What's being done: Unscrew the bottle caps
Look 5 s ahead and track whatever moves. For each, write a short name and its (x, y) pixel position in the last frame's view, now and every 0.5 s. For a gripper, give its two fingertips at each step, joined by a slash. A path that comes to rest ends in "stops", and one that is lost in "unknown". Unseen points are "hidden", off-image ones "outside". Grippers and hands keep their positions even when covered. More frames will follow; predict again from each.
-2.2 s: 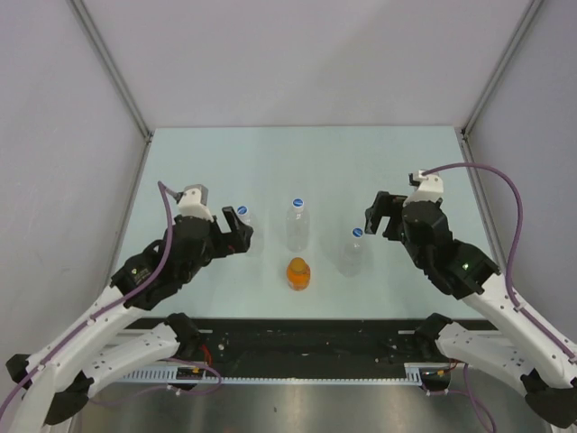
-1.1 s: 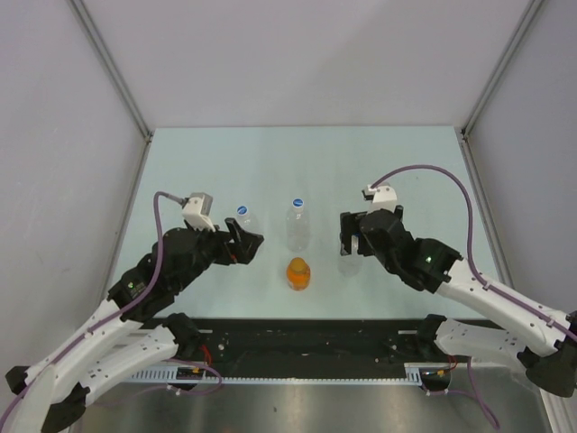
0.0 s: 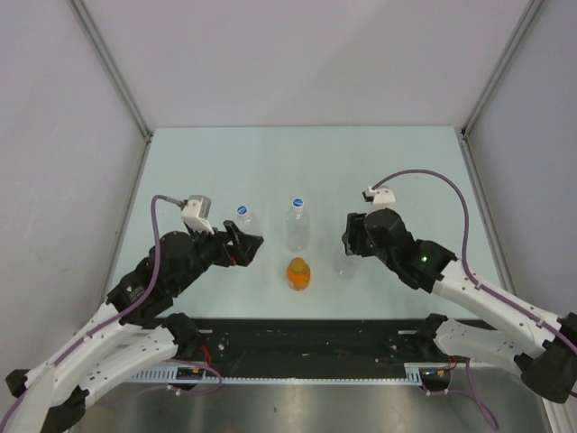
clear plastic bottle with blue-and-white cap: (349, 255) (353, 242) (347, 252) (342, 256) (340, 258) (339, 260) (334, 267) (324, 259) (320, 254) stops
robot's left gripper: (234, 235)/(262, 238) (279, 221)/(300, 240) (316, 206)/(326, 239) (339, 224)/(344, 258) (354, 229)/(357, 261) (355, 235)/(356, 256) (351, 248)/(351, 269) (333, 232)/(339, 254) stops
robot's right gripper: (345, 237)/(365, 234) (360, 213)/(378, 213) (351, 223)/(365, 223) (348, 224)/(360, 225) (346, 225)/(358, 225) (345, 228)/(356, 229) (345, 218)/(364, 218) (377, 205)/(400, 204) (343, 213)/(366, 209) (338, 214)/(349, 212) (340, 213)/(349, 211)

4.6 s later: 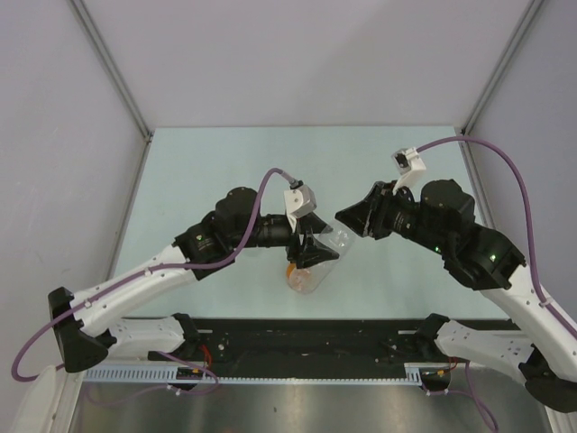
robot's left gripper: (333, 232)/(339, 255) (334, 229)/(341, 258) (339, 233)/(347, 265) (343, 242)/(347, 262) (343, 240)/(347, 261) (334, 237)/(342, 259) (329, 237)/(339, 259) (332, 230)/(342, 253) (333, 235)/(342, 257) stops
robot's right gripper: (339, 213)/(347, 212) (341, 213)/(350, 211) (341, 211)/(349, 209) (339, 212)/(347, 210) (340, 213)/(363, 208) (354, 207)/(377, 206) (353, 205)/(374, 207) (339, 212)/(357, 213) (342, 207)/(352, 208) stops

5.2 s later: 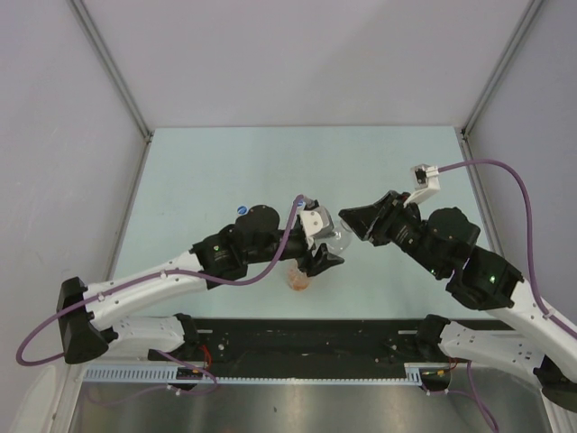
clear plastic bottle with blue-and-white cap: (322, 252) (324, 261) (325, 279) (326, 273) (326, 239) (326, 235) (325, 235) (328, 255) (327, 276) (332, 266) (332, 232)
robot's left gripper: (336, 237)/(344, 260) (345, 253)/(347, 277) (353, 279)/(344, 301) (355, 270)/(349, 294) (339, 225)/(349, 248) (336, 220)/(347, 242) (337, 222)/(348, 244) (349, 246)/(352, 270) (353, 282)/(339, 302) (357, 268)/(348, 290) (344, 217)/(353, 240)
robot's right gripper: (343, 211)/(350, 211) (340, 219)/(347, 216) (338, 239)/(341, 230) (339, 232)/(350, 211) (350, 200)/(370, 196) (344, 198)/(363, 199) (347, 199)/(355, 199) (345, 214)/(351, 209) (343, 245)/(344, 233) (343, 233)/(352, 207) (356, 204)/(372, 193)

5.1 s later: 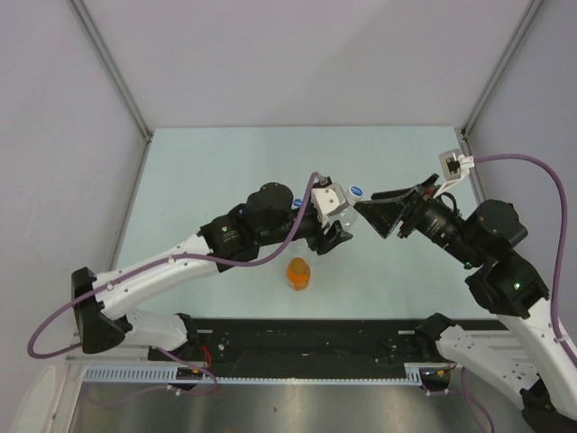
clear plastic bottle with blue-and-white cap: (331, 223) (330, 221) (331, 220) (331, 224) (332, 246) (332, 278) (335, 278) (337, 253) (336, 226) (335, 223) (335, 231)
robot's left gripper: (342, 213)/(352, 235) (336, 207)/(349, 230) (338, 211)/(350, 233) (337, 212)/(350, 234) (352, 240)/(355, 265) (359, 285)/(344, 307) (362, 282)/(347, 305) (360, 244)/(361, 269) (345, 213)/(355, 237) (341, 210)/(353, 233) (346, 220)/(355, 244)
robot's right gripper: (355, 202)/(371, 194) (351, 193)/(367, 191) (342, 193)/(353, 192) (349, 191)/(353, 190) (348, 213)/(352, 207) (349, 250)/(348, 239) (351, 251)/(349, 233) (350, 218)/(363, 194) (357, 196)/(375, 189) (352, 194)/(359, 192) (351, 202)/(358, 198)

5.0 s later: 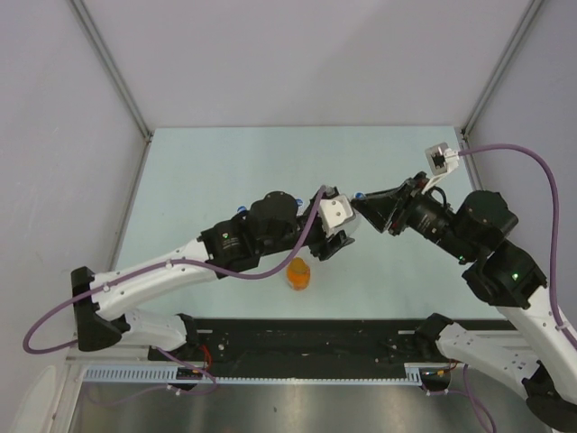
clear plastic bottle with blue-and-white cap: (334, 226) (337, 278) (335, 289) (340, 267) (340, 242) (340, 228) (343, 228) (346, 248) (341, 252) stops
robot's left gripper: (345, 217)/(355, 241) (359, 276)/(350, 302) (359, 295)/(343, 318) (359, 262)/(355, 288) (348, 225)/(355, 250) (345, 220)/(355, 243) (343, 218)/(354, 241) (357, 240)/(360, 267) stops
robot's right gripper: (351, 199)/(358, 196) (350, 248)/(351, 237) (353, 265)/(351, 252) (351, 240)/(355, 218) (364, 207)/(379, 193) (355, 197)/(371, 192) (352, 195)/(369, 191) (353, 199)/(370, 194) (364, 203)/(380, 196) (349, 215)/(362, 204) (347, 223)/(358, 212)

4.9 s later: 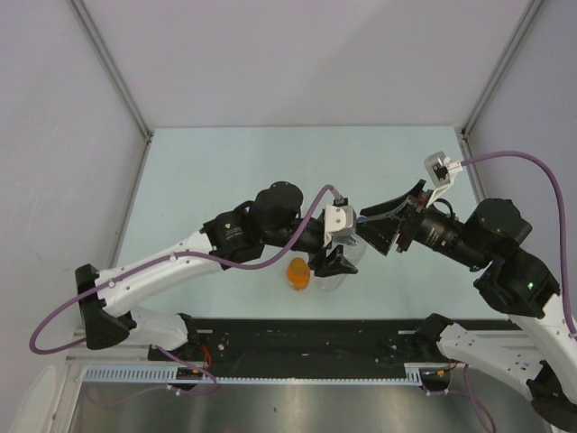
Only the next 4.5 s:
clear plastic bottle with blue-and-white cap: (343, 254) (342, 255) (339, 256) (335, 256) (331, 252) (328, 248) (332, 247) (332, 245) (332, 244) (334, 260)
robot's left gripper: (357, 245)/(357, 270) (356, 246)/(357, 271) (355, 246)/(357, 270) (353, 243)/(356, 267) (351, 243)/(354, 268) (345, 234)/(350, 259) (350, 239)/(354, 264) (348, 234)/(354, 258) (347, 233)/(354, 257) (353, 250)/(355, 274)
robot's right gripper: (347, 222)/(358, 211) (349, 224)/(356, 217) (351, 224)/(358, 218) (356, 224)/(362, 218) (355, 225)/(361, 220) (359, 221)/(369, 213) (351, 214)/(360, 210) (352, 214)/(365, 209) (353, 214)/(362, 211) (356, 223)/(362, 219)

